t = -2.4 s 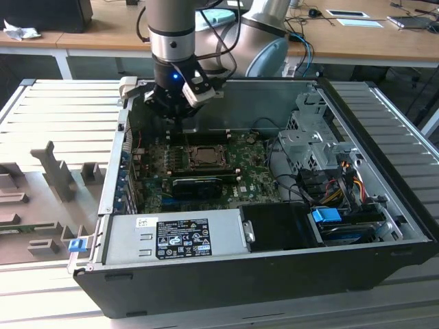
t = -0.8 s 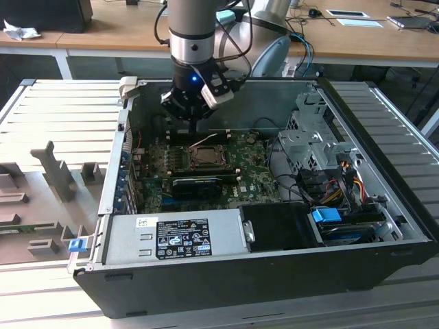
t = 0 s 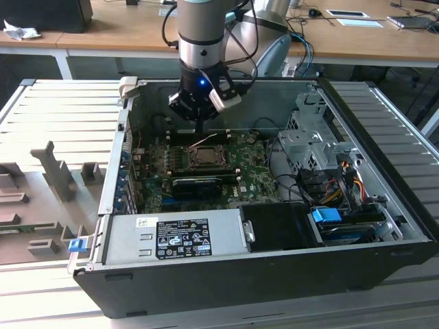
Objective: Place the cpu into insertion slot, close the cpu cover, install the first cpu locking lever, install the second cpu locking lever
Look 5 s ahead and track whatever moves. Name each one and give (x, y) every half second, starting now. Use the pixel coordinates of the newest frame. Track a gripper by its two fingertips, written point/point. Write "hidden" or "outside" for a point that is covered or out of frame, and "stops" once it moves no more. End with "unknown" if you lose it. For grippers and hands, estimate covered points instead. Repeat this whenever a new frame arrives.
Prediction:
gripper: (200, 137)/(200, 137) (200, 138)/(200, 139) (203, 141)/(203, 141) (207, 141)/(207, 141) (210, 143)/(210, 143) (212, 144)/(212, 144) (214, 145)/(214, 145) stops

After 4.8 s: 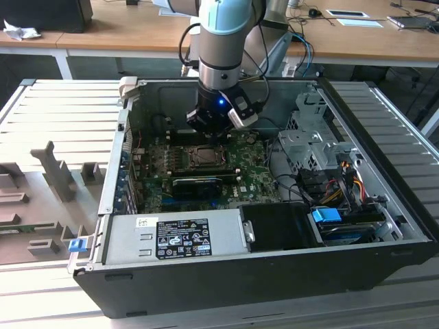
gripper: (215, 148)/(215, 148) (216, 149)/(215, 149) (216, 150)/(216, 150) (216, 149)/(216, 149) (216, 146)/(215, 146) (212, 142)/(212, 142) (211, 140)/(210, 140) (210, 140)/(210, 140) (211, 141)/(211, 141) (213, 143)/(213, 143) (213, 144)/(213, 144)

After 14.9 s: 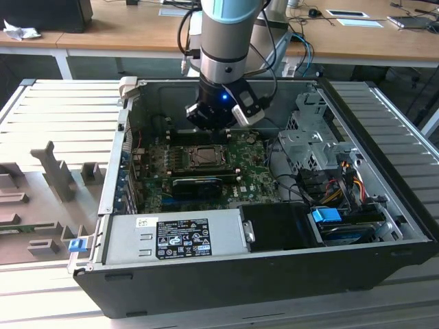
gripper: (217, 144)/(216, 144) (217, 143)/(216, 143) (217, 146)/(217, 146) (218, 150)/(218, 150) (218, 155)/(218, 155) (218, 161)/(218, 161) (213, 166)/(213, 166) (202, 168)/(202, 168) (201, 172)/(201, 172) (198, 174)/(198, 174) (193, 173)/(193, 173)

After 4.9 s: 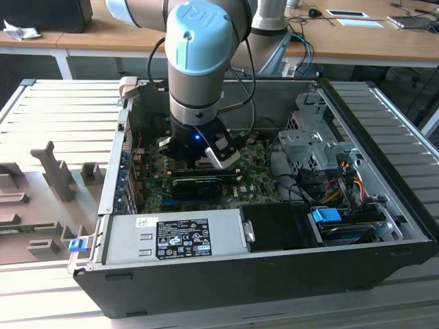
gripper: (194, 173)/(194, 173) (193, 174)/(193, 174) (193, 174)/(193, 174) (192, 173)/(192, 173) (191, 173)/(191, 173) (191, 173)/(191, 173) (191, 173)/(191, 173) (191, 168)/(191, 168) (190, 160)/(190, 160) (197, 156)/(197, 156) (204, 158)/(204, 158)

